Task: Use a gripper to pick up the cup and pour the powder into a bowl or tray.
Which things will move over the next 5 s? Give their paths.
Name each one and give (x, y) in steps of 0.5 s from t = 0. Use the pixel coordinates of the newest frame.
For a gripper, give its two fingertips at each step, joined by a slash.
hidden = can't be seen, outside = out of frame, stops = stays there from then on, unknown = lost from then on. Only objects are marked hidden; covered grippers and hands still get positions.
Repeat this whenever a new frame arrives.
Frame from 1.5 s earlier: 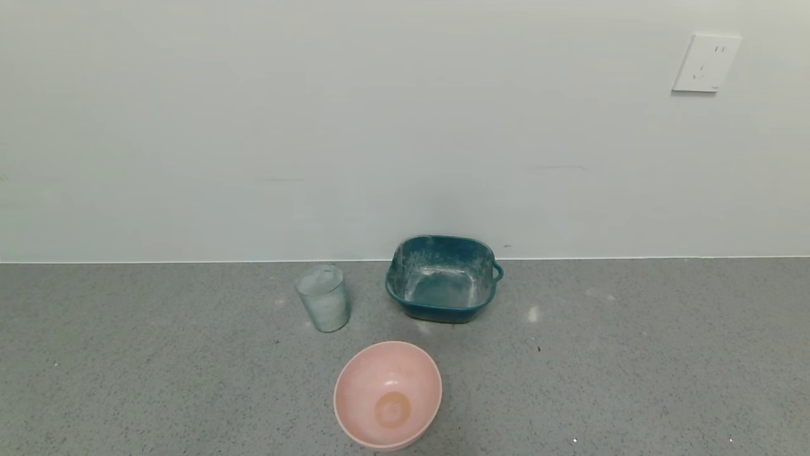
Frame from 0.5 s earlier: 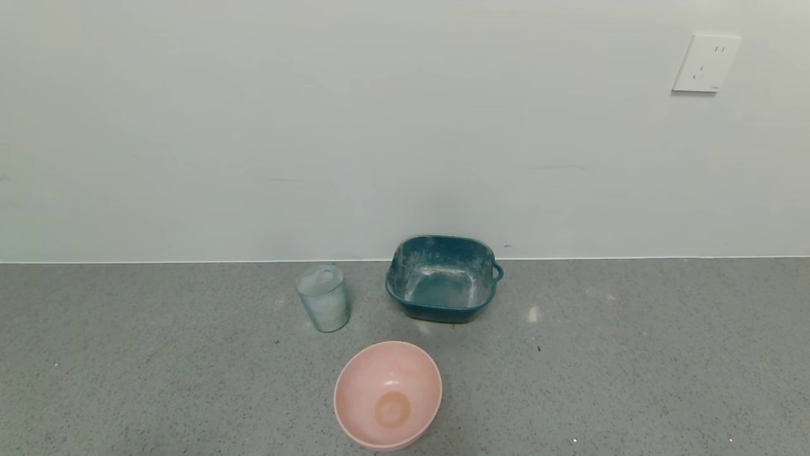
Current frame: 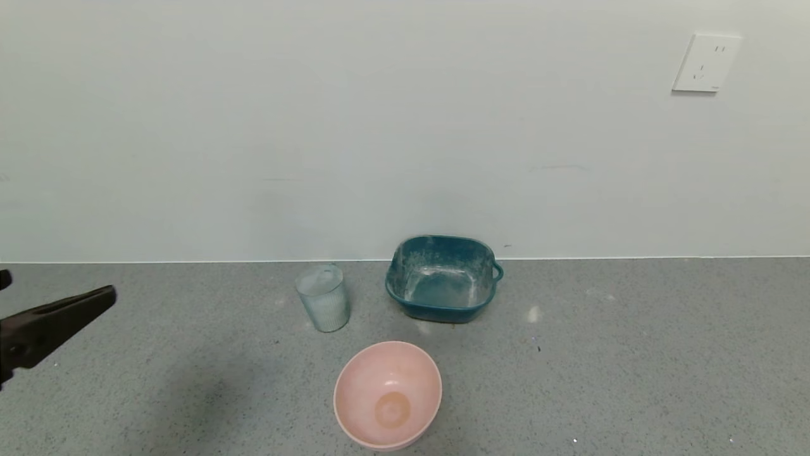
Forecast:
robot's left gripper: outside/(95, 289) (165, 278)/(237, 288) (235, 310)/(291, 322) (265, 334)/(316, 347) (278, 318)/(326, 329) (284, 308)/(332, 316) (294, 309)/(340, 314) (298, 303)/(344, 307) (304, 297)/(349, 301) (306, 294)/(351, 298) (311, 293)/(347, 296)

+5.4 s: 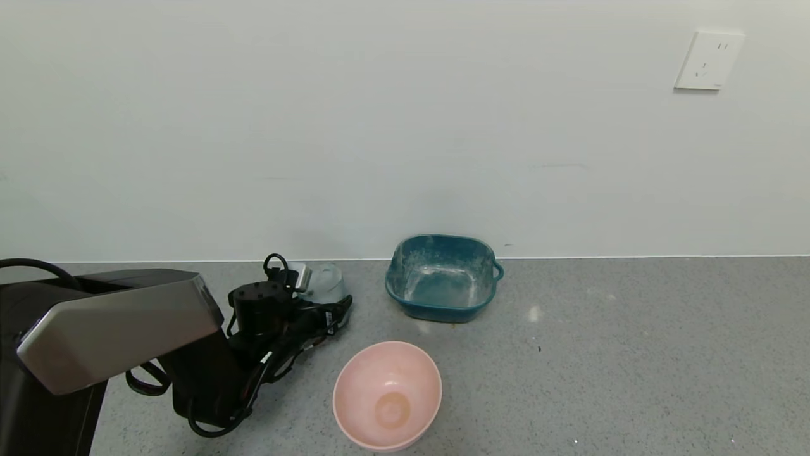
translucent measuring cup: (324, 299) (319, 294) (301, 272) (307, 263) (313, 275) (307, 280) (307, 288) (314, 299) (323, 313) (331, 327) (337, 329)
robot's left gripper: (311, 294)/(346, 297) (305, 289)/(341, 292) (288, 270)/(326, 275) (291, 253)/(332, 265) (298, 264)/(337, 289) (287, 264)/(325, 300) (287, 264)/(320, 308) (303, 270)/(324, 320) (317, 279)/(327, 331) (328, 288)/(328, 339) (333, 289)/(328, 339)

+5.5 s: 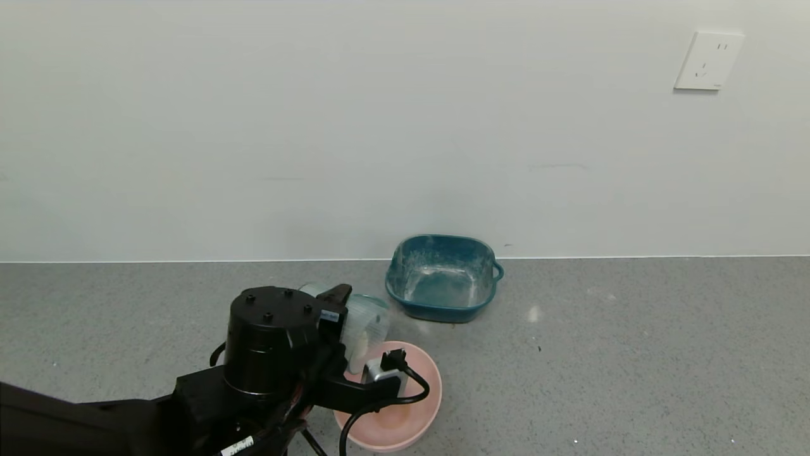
translucent measuring cup: (342, 328) (346, 334) (349, 339) (348, 339) (346, 343) (346, 345) (346, 345) (347, 345) (341, 346) (351, 342) (350, 328)
robot's left gripper: (342, 289)/(332, 337) (345, 296)/(332, 343) (352, 302)/(336, 349) (351, 302)/(334, 349) (351, 306)/(331, 351) (353, 308)/(333, 353) (353, 307)/(333, 353) (351, 304)/(339, 351) (334, 304)/(337, 355) (339, 300)/(355, 350) (322, 293)/(353, 339)

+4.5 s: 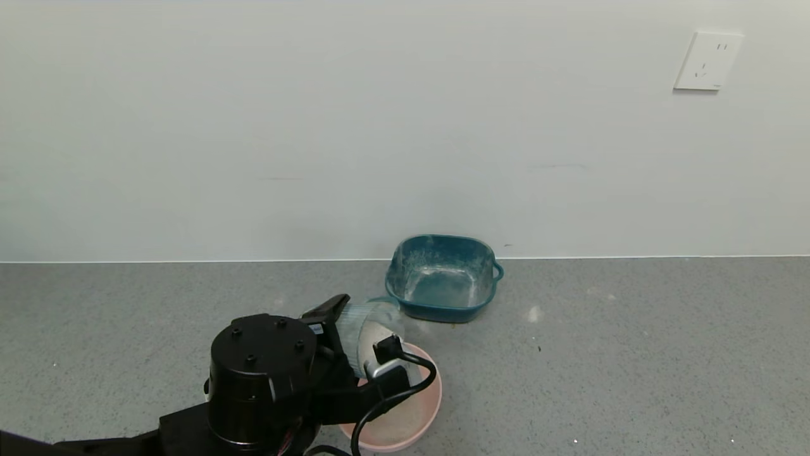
translucent measuring cup: (352, 342) (350, 327) (326, 279) (305, 265) (286, 263) (283, 263) (290, 265) (297, 268) (305, 278) (309, 286) (309, 286)
robot's left gripper: (339, 300)/(356, 350) (320, 292)/(352, 338) (294, 256)/(340, 290) (290, 258)/(338, 280) (274, 257)/(318, 269) (267, 259)/(308, 266) (280, 261)/(317, 264) (287, 262)/(322, 265) (292, 277)/(327, 280) (296, 283)/(330, 285) (298, 285)/(331, 287)

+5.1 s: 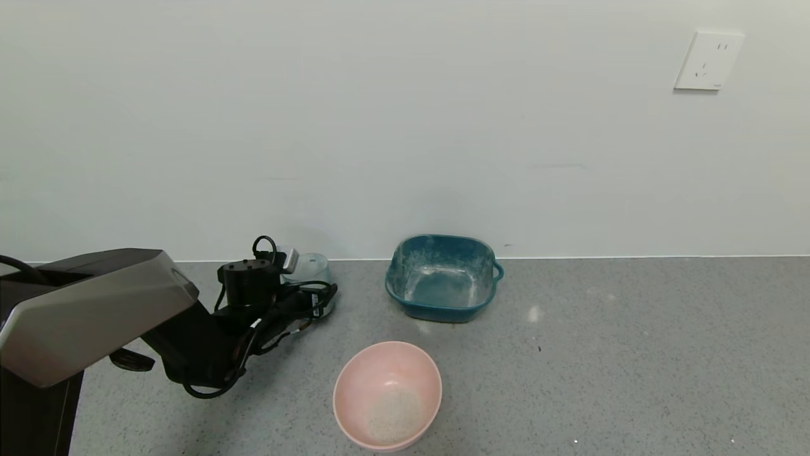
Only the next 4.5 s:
robot's left gripper: (297, 285)/(331, 287) (294, 287)/(334, 289) (276, 282)/(322, 285) (231, 261)/(289, 264) (148, 237)/(226, 238) (33, 255)/(131, 257) outside outside outside outside

